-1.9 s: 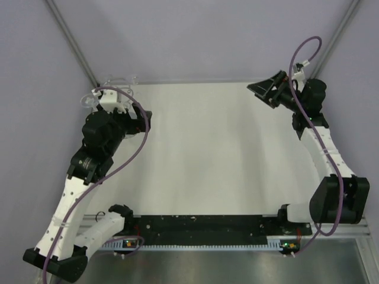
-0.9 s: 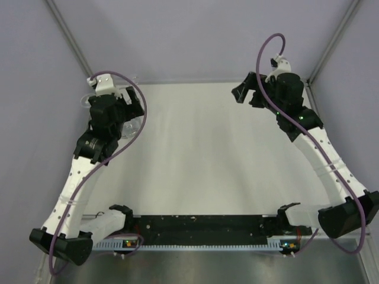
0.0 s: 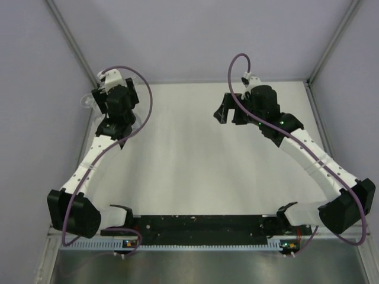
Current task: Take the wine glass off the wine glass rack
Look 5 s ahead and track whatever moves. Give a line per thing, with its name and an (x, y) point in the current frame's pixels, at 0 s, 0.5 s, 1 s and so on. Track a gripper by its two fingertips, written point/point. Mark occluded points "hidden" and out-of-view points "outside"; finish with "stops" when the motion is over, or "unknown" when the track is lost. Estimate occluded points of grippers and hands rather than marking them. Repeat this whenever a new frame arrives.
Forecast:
robot's left gripper: (104, 98)/(125, 91) (105, 94)/(124, 87) (101, 96)/(113, 90) (102, 96)/(112, 91) (107, 95)/(114, 92) (112, 91)/(112, 91) (112, 90)/(112, 90) (114, 84)/(114, 84) (106, 91)/(122, 85) (103, 94)/(118, 87) (107, 89)/(113, 86)
robot's right gripper: (215, 114)/(234, 114) (212, 119)/(231, 117) (209, 122)/(228, 120) (208, 124)/(226, 121) (207, 125)/(225, 122) (205, 127)/(223, 124) (204, 129)/(222, 125) (202, 130)/(220, 126) (202, 131)/(220, 126) (202, 135)/(220, 131) (201, 136)/(218, 131)

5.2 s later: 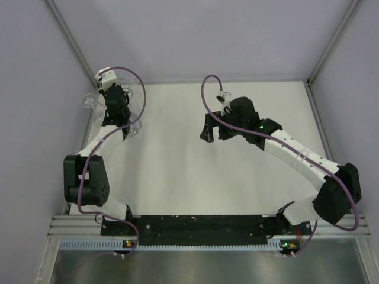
chrome wine glass rack: (118, 105) (118, 105) (120, 106) (127, 108) (144, 110) (172, 114) (197, 118) (210, 121) (214, 122) stops
clear champagne flute: (138, 100) (139, 102) (142, 105) (148, 108) (166, 111) (193, 116) (219, 121) (232, 125) (236, 127) stops
clear wine glass: (97, 111) (97, 111) (98, 111) (105, 111) (122, 112) (150, 112) (175, 113) (187, 114) (191, 115) stops
clear wine glass: (125, 121) (125, 122) (127, 123) (133, 125) (149, 127) (174, 130) (196, 134) (207, 138) (211, 140) stops
robot's left gripper: (110, 87)/(110, 87) (111, 87)/(111, 87) (113, 90)/(113, 90) (122, 92)/(122, 92) (140, 92)/(141, 92) (173, 93)/(173, 93) (202, 98)/(203, 98) (217, 103)/(218, 103) (221, 100)/(226, 102) (205, 101)/(214, 105) (185, 117)/(195, 119)
robot's right gripper: (201, 137)/(218, 132) (199, 138)/(217, 133) (199, 139)/(216, 134) (198, 140)/(215, 135) (200, 140)/(217, 135) (216, 131)/(237, 127) (231, 131)/(254, 129) (239, 132)/(262, 131) (239, 133)/(262, 131) (241, 120)/(263, 124) (242, 108)/(259, 117)

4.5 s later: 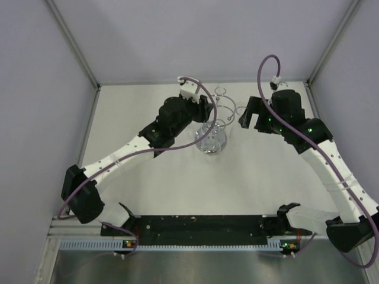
clear champagne flute: (236, 127) (236, 127) (236, 127) (237, 127) (241, 126) (248, 122) (252, 115) (243, 110) (221, 113) (208, 112) (209, 108)
robot's left gripper: (203, 101)/(213, 104) (185, 118)/(195, 120) (184, 126)/(194, 129) (184, 127)/(194, 130) (185, 128)/(195, 131) (185, 129)/(195, 132) (193, 128)/(202, 131) (202, 126)/(210, 129) (209, 134)/(213, 136) (208, 133)/(212, 133) (211, 133)/(213, 132)
robot's right gripper: (241, 120)/(263, 123) (242, 108)/(258, 117) (241, 109)/(250, 116) (245, 108)/(248, 111) (249, 109)/(249, 109) (256, 108)/(257, 109) (253, 115)/(253, 115) (241, 122)/(241, 121) (225, 141)/(226, 141) (208, 143)/(208, 143) (207, 143)/(207, 142)

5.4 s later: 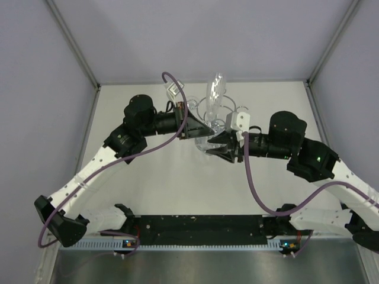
clear champagne flute: (214, 105) (212, 118) (205, 149) (202, 160) (200, 163) (200, 162) (200, 161) (205, 165) (214, 172) (236, 152) (263, 119)
robot's left gripper: (213, 132)/(214, 131) (209, 143)/(209, 143) (195, 175)/(195, 176) (186, 186)/(186, 187) (186, 187)/(186, 187) (187, 186)/(187, 186) (187, 184)/(187, 185) (185, 176)/(188, 188) (173, 162)/(182, 172) (161, 154)/(173, 162) (158, 153)/(170, 161)
robot's right gripper: (206, 150)/(208, 142) (219, 143)/(229, 127) (230, 120)/(242, 109) (213, 135)/(221, 127) (206, 144)/(211, 137) (203, 149)/(204, 145) (205, 153)/(205, 153) (210, 154)/(210, 154) (219, 166)/(219, 165) (239, 146)/(240, 146) (276, 107)/(277, 107)

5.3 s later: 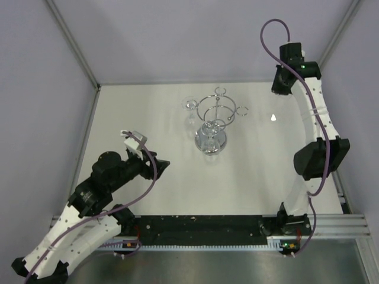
clear champagne flute: (278, 102) (291, 101) stops
robot's left gripper: (157, 154)/(169, 161) (157, 154)/(169, 161) (157, 154)/(170, 161) (157, 153)/(170, 161) (157, 153)/(170, 160) (157, 153)/(171, 159) (174, 133)/(187, 135) (177, 114)/(186, 108) (183, 112)/(190, 105) (183, 105)/(187, 101) (185, 102)/(187, 101)
robot's right gripper: (278, 93)/(279, 93) (292, 93)/(292, 93) (292, 92)/(292, 92) (290, 92)/(292, 93) (289, 87)/(296, 90) (293, 75)/(303, 79) (277, 82)/(288, 86) (260, 115)/(269, 118) (256, 120)/(264, 122) stops

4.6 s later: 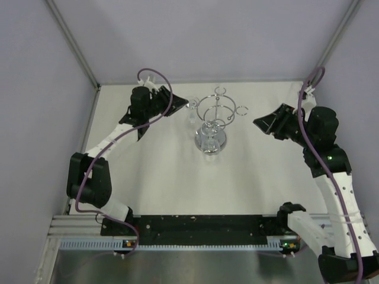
clear wine glass: (191, 115) (190, 115) (185, 115) (178, 113) (175, 113) (171, 116) (174, 129) (177, 132) (177, 127) stops
robot's left gripper: (184, 104)/(187, 101) (185, 102)/(187, 100) (183, 101)/(184, 100) (180, 101)/(181, 101) (179, 99)/(180, 99) (170, 106)/(171, 106) (172, 124)/(173, 124) (174, 139)/(174, 140) (173, 139)/(173, 141) stops
robot's right gripper: (255, 120)/(263, 123) (254, 121)/(262, 123) (254, 121)/(262, 123) (254, 121)/(262, 123) (253, 122)/(261, 125) (239, 128)/(247, 130) (235, 131)/(242, 132) (211, 131)/(215, 135) (188, 127)/(192, 134) (177, 127)/(181, 134) (170, 131)/(173, 137)

